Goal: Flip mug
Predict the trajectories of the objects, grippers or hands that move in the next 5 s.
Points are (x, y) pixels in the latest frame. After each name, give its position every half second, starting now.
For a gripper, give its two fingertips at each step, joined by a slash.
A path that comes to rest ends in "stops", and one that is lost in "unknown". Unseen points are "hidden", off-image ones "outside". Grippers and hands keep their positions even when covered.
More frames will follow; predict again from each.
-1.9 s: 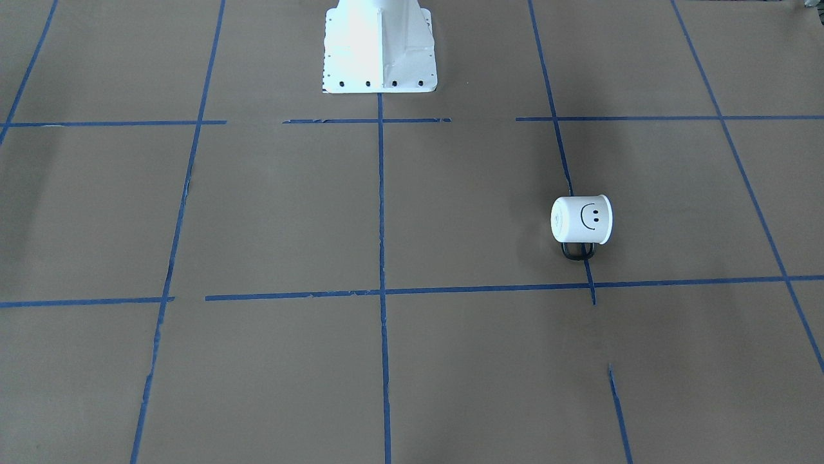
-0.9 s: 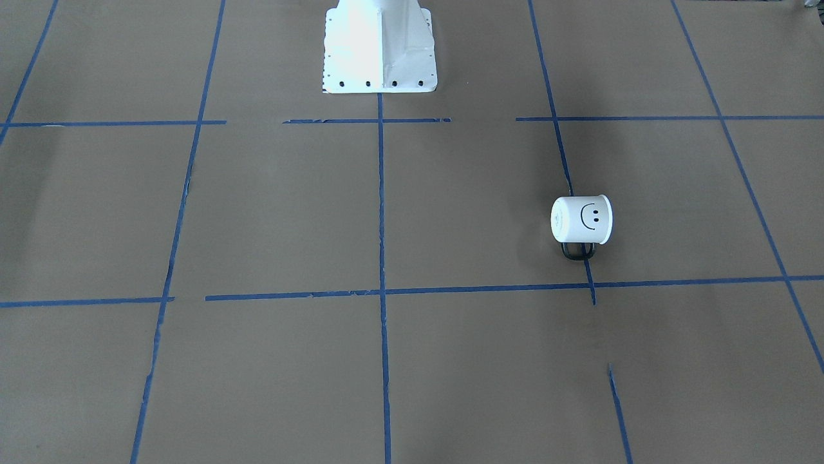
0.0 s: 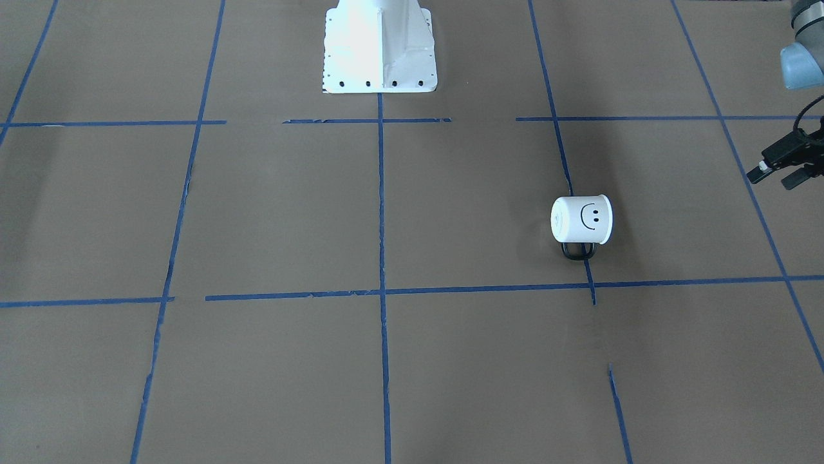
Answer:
white smiley mug with black handle: (582, 222) (582, 222) (582, 222) (582, 222) (582, 222) (582, 222) (582, 222) (581, 221) (573, 219) (565, 216) (519, 226)
robot's left gripper: (785, 186)/(751, 180) (720, 205)/(696, 199) (683, 208)/(666, 198) (659, 209)/(655, 200) (633, 213)/(624, 194) (608, 219)/(595, 198) (600, 224)/(586, 203) (592, 226)/(579, 207) (582, 221)/(579, 216) (569, 208)/(568, 206) (525, 222)/(524, 221)

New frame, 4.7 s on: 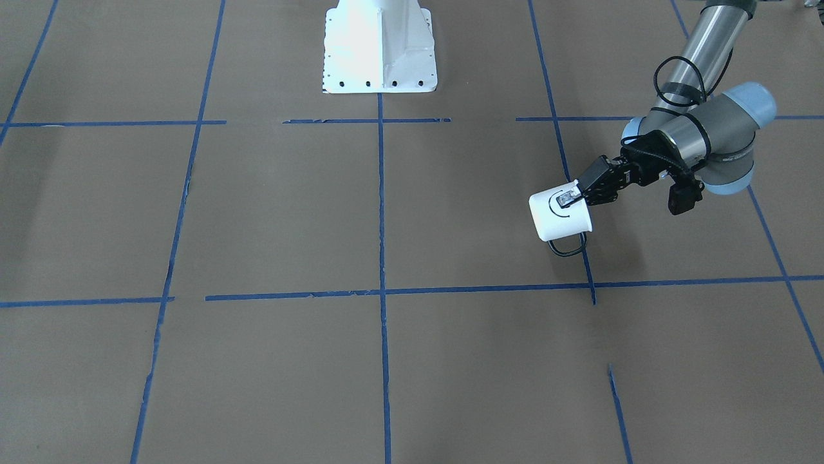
white smiley mug with black handle: (561, 215) (488, 235) (415, 254) (401, 238) (388, 221) (384, 215) stops
robot's left gripper: (557, 207)/(557, 205) (492, 238)/(490, 237) (403, 252)/(401, 253) (365, 237)/(362, 238) (362, 229)/(359, 230) (364, 224)/(362, 225) (364, 224)/(361, 225) (369, 224)/(365, 225) (376, 220)/(358, 227) (392, 209)/(345, 223) (462, 206)/(408, 212)

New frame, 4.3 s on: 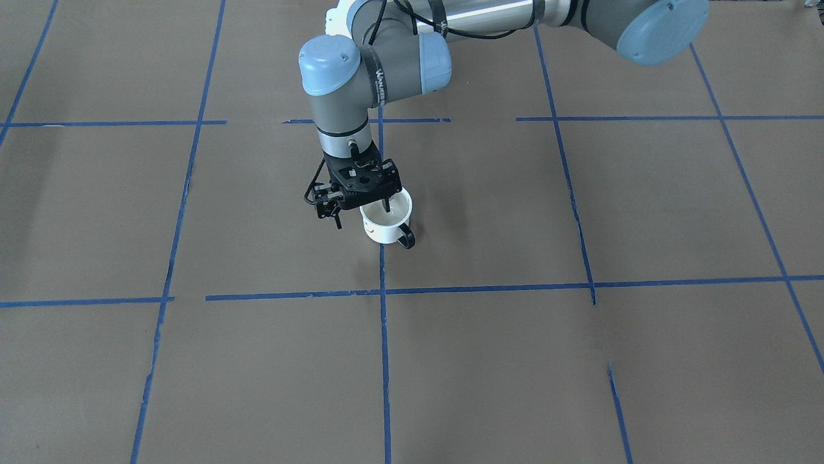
robot's left gripper: (384, 212)/(345, 225) (421, 206)/(370, 216) (549, 217)/(490, 216) (803, 223)/(731, 215) outside outside outside outside outside outside outside

